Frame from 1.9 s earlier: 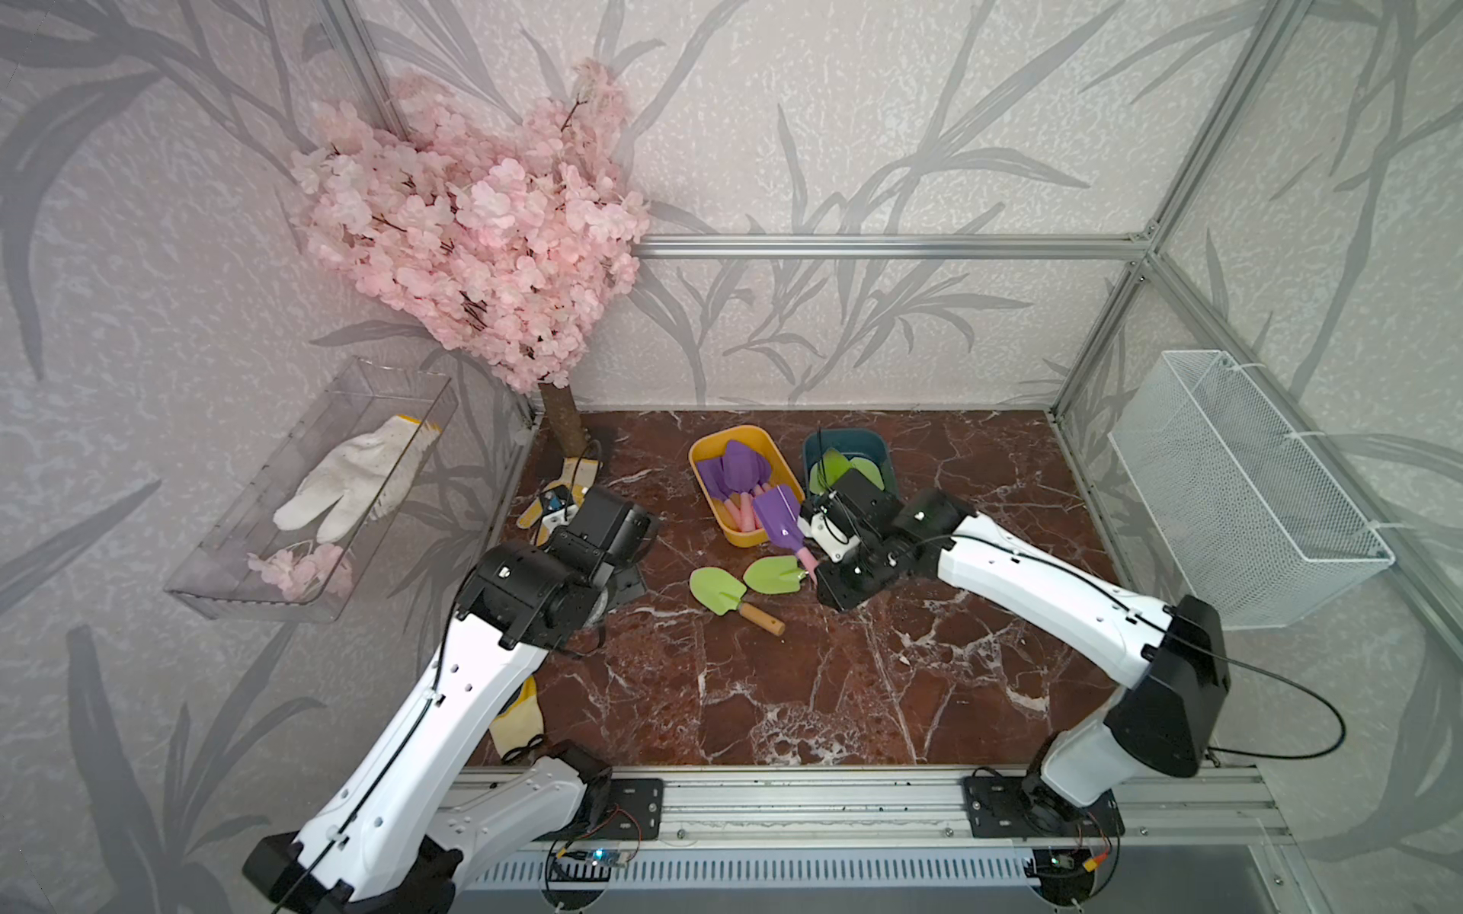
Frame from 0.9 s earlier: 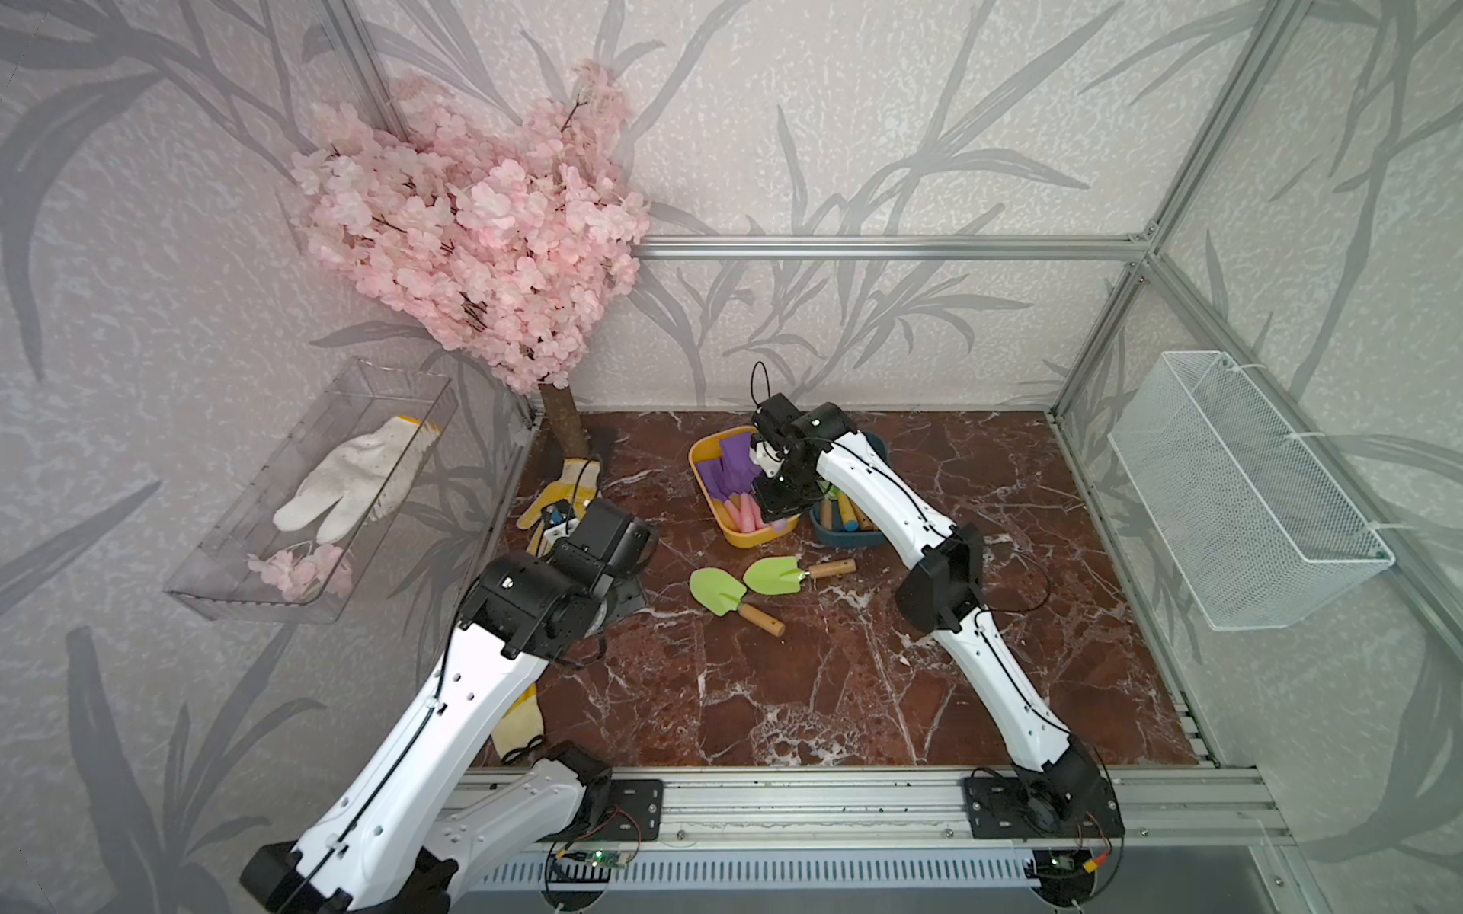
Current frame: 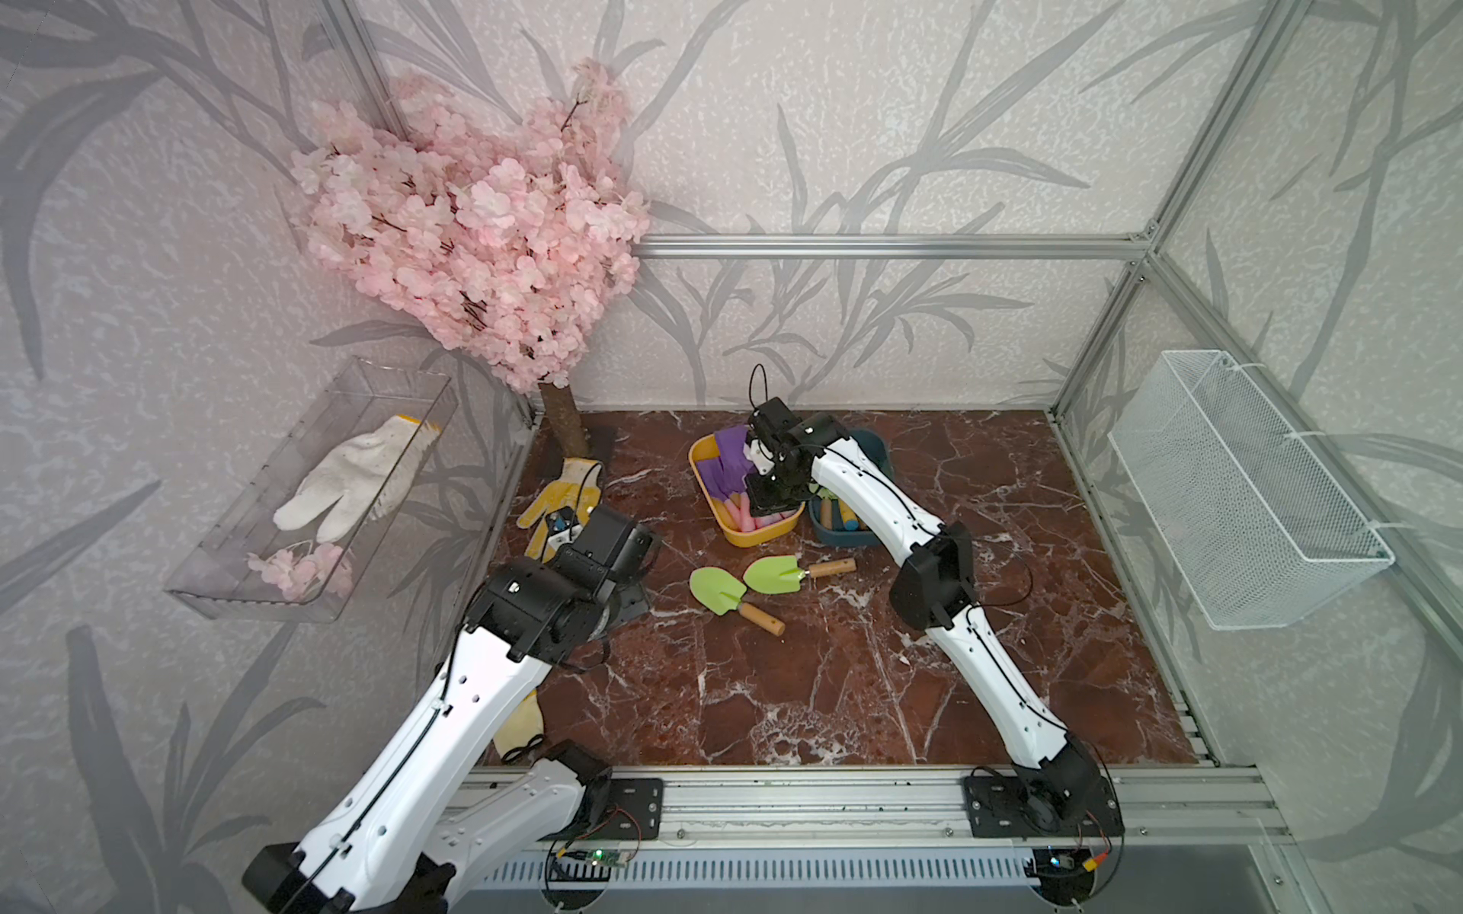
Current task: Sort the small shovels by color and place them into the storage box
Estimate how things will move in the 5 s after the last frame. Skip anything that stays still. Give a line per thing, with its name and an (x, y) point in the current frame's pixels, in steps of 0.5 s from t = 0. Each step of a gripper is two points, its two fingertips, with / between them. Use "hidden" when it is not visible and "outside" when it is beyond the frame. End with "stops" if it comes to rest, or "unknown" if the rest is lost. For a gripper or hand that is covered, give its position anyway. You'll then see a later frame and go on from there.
robot's right gripper: (752, 512)/(765, 509) (750, 510)/(763, 508) (756, 518)/(768, 515) (755, 518)/(770, 515) (755, 518)/(770, 515) (753, 517)/(772, 513) (760, 478)/(782, 473) (793, 454)/(816, 441) (827, 560)/(840, 533) (829, 593)/(833, 563) (825, 589)/(825, 554)

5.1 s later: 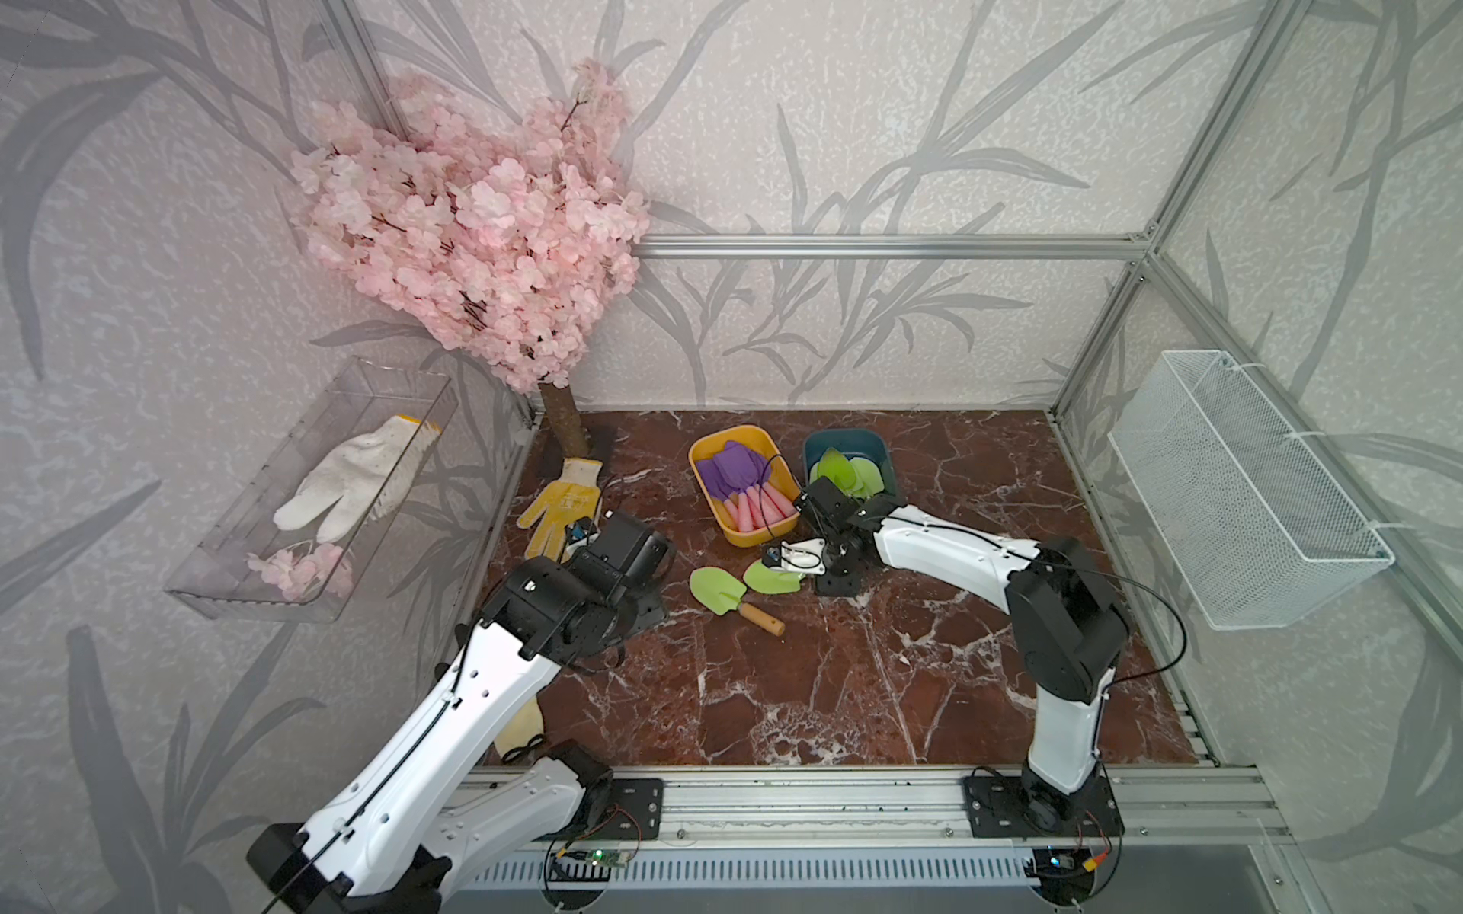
green shovel with wooden handle: (793, 574) (793, 574) (793, 574) (793, 574) (793, 574) (793, 574) (795, 572) (797, 573) (805, 583) (811, 569) (841, 510)
robot's right gripper: (824, 589)/(824, 554) (821, 583)/(820, 548) (827, 582)/(826, 548) (828, 583)/(828, 550) (827, 585)/(828, 553) (827, 582)/(829, 560) (830, 583)/(831, 566) (833, 585)/(835, 570) (844, 596)/(846, 581) (846, 594)/(851, 579) (866, 560)/(877, 549)

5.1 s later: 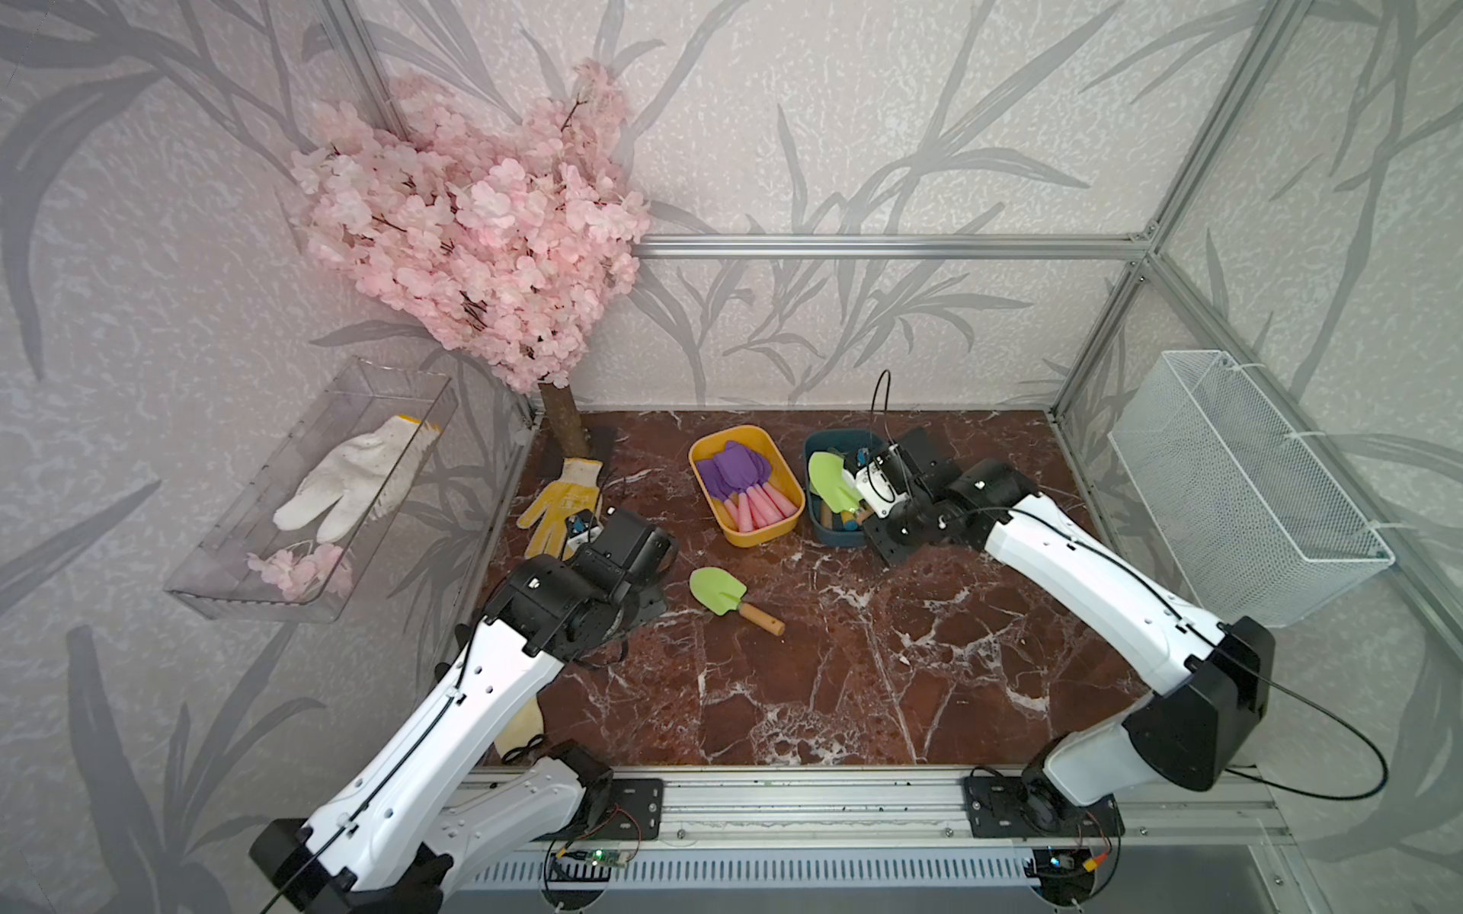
robot's left gripper: (612, 612)/(653, 592) (615, 609)/(655, 590) (614, 610)/(655, 591) (613, 608)/(654, 589) (612, 608)/(654, 589) (614, 608)/(655, 589) (614, 608)/(655, 589) (615, 608)/(656, 589) (617, 605)/(658, 586) (611, 607)/(653, 588) (659, 607)/(696, 589)
robot's right gripper: (868, 539)/(881, 530) (862, 522)/(877, 519) (867, 508)/(882, 507) (865, 508)/(880, 508) (863, 506)/(877, 506) (862, 506)/(876, 506) (861, 509)/(875, 509) (861, 509)/(875, 509) (858, 509)/(875, 509) (859, 483)/(882, 483) (894, 486)/(922, 483)

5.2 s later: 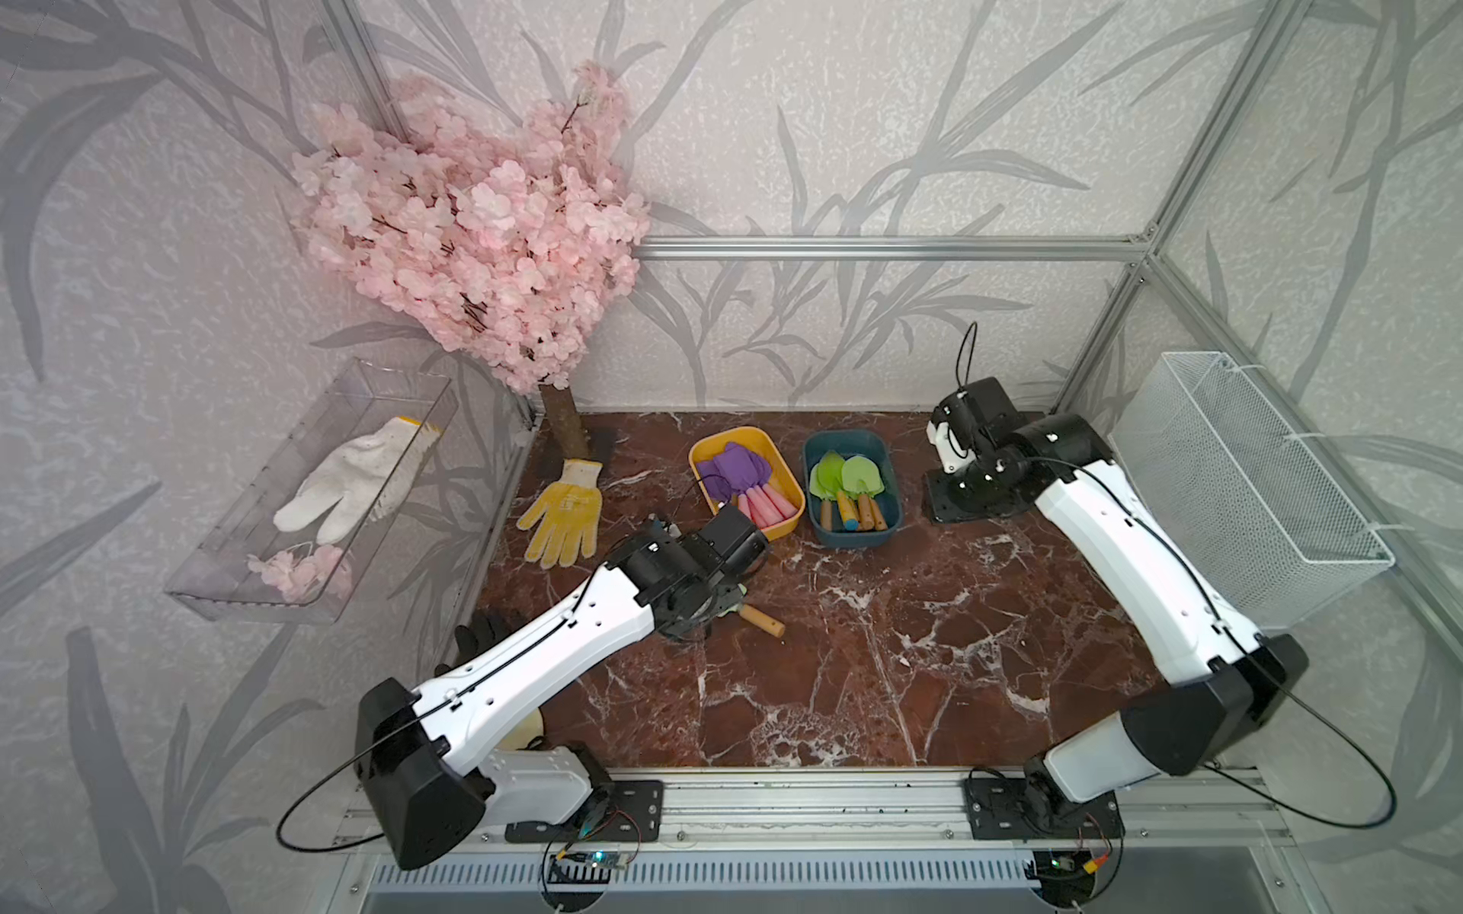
green shovel with wooden handle: (731, 599) (731, 599) hidden hidden hidden hidden hidden hidden hidden hidden (695, 523)
robot's left gripper: (685, 608)/(719, 588) (719, 628)/(749, 601) (749, 634)/(773, 604) (762, 643)/(783, 611) (761, 646)/(780, 617) (757, 644)/(772, 620) (757, 642)/(770, 623) (758, 639)/(768, 624) (755, 640)/(762, 628) (744, 637)/(751, 626) (710, 582)/(722, 574)
robot's right gripper: (922, 508)/(952, 504) (950, 545)/(981, 542) (949, 548)/(979, 545) (949, 555)/(979, 552) (949, 558)/(979, 556) stops

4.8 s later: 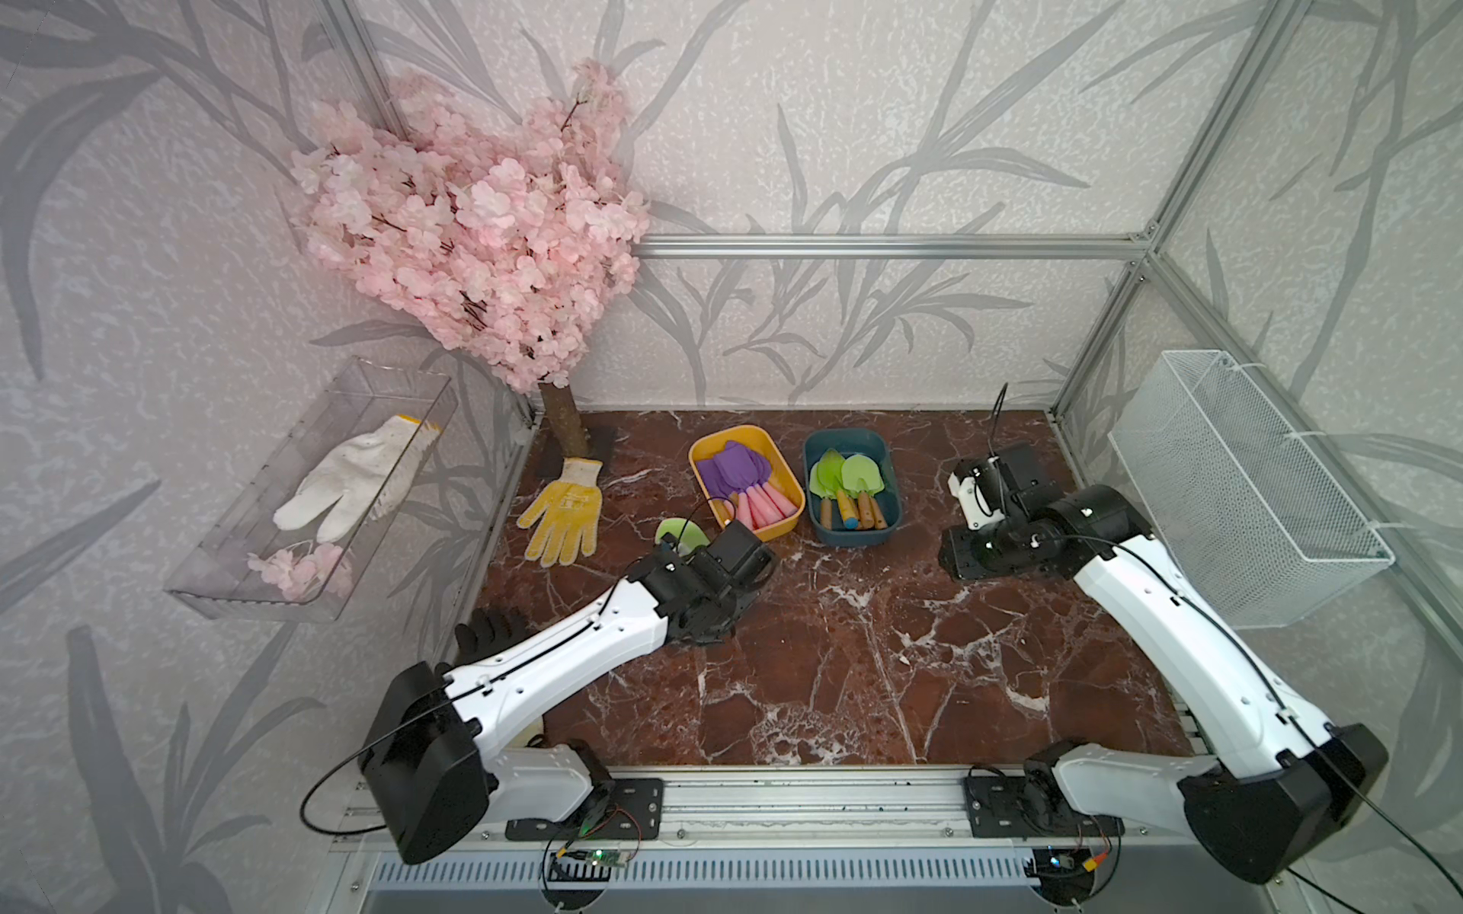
green shovel with wooden handle: (697, 555) (693, 475) hidden hidden hidden (847, 465) (841, 471) (836, 476) stops
robot's left gripper: (723, 608)/(734, 598) (705, 548)/(719, 541) (754, 497)/(768, 493) (776, 493)/(790, 490) (818, 492)/(830, 488) (846, 502)/(858, 498) (837, 511)/(849, 508) stops
robot's right gripper: (940, 560)/(970, 557) (937, 561)/(966, 559) (939, 564)/(968, 561) (941, 565)/(971, 562) (942, 572)/(972, 568) (942, 581)/(971, 577) (940, 585)/(969, 580) stops

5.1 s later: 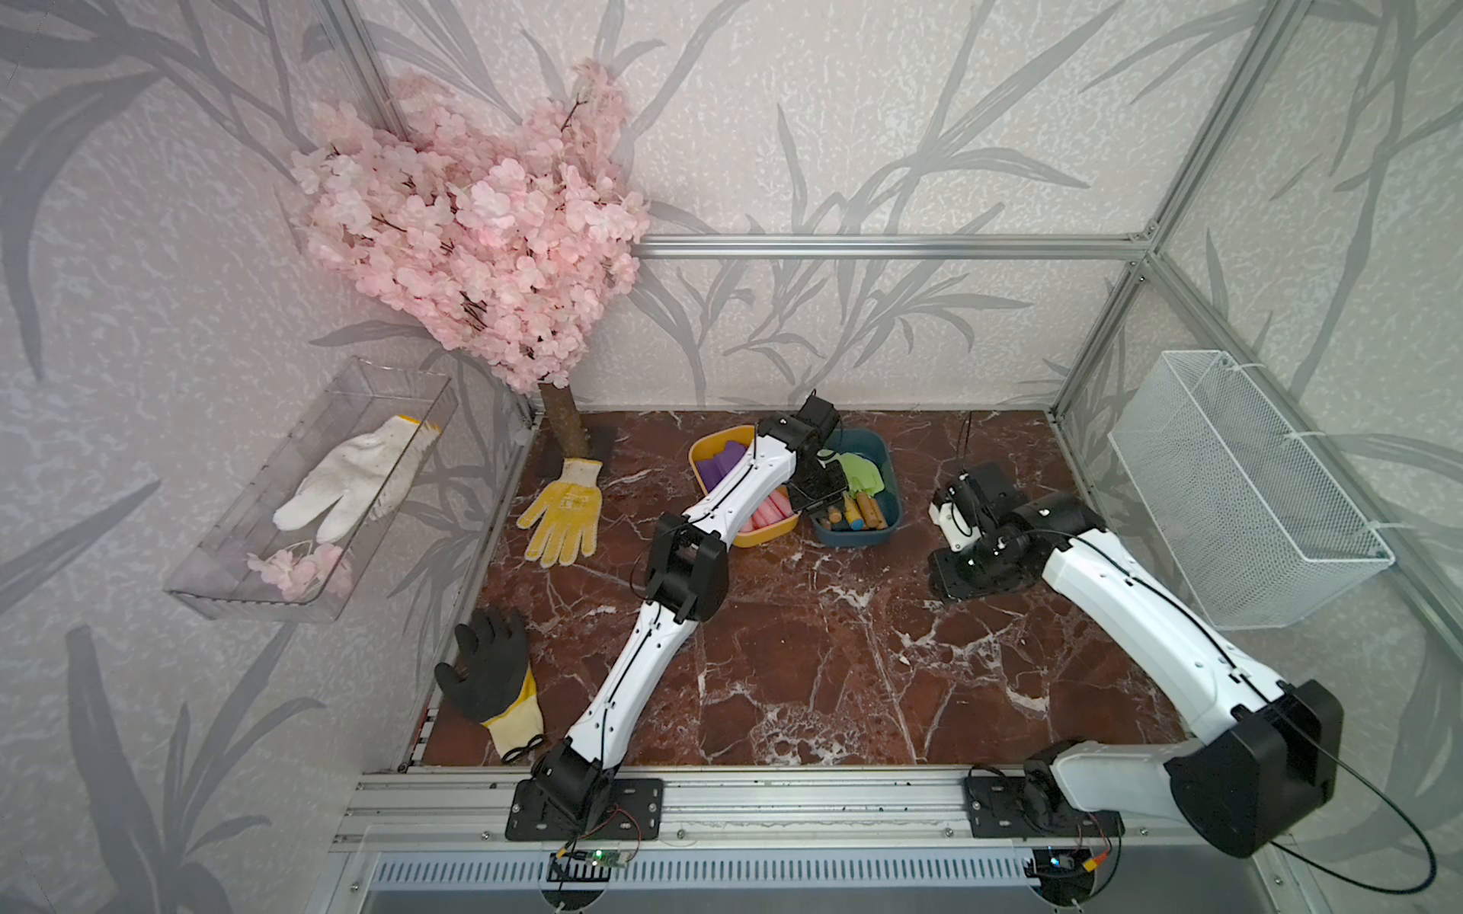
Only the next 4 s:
robot's left gripper: (833, 513)/(843, 508) (834, 513)/(844, 507) (832, 513)/(845, 507) (831, 496)/(850, 487) (723, 453)/(756, 446) (562, 545)/(601, 530) (539, 559)/(581, 540) (555, 551)/(609, 534) (562, 544)/(617, 530)
robot's right gripper: (932, 588)/(961, 583) (932, 588)/(961, 584) (933, 589)/(962, 584) (934, 588)/(963, 583) (954, 547)/(988, 545) (972, 541)/(1015, 543) (963, 530)/(1005, 531) (948, 530)/(1005, 529) (946, 530)/(1004, 528)

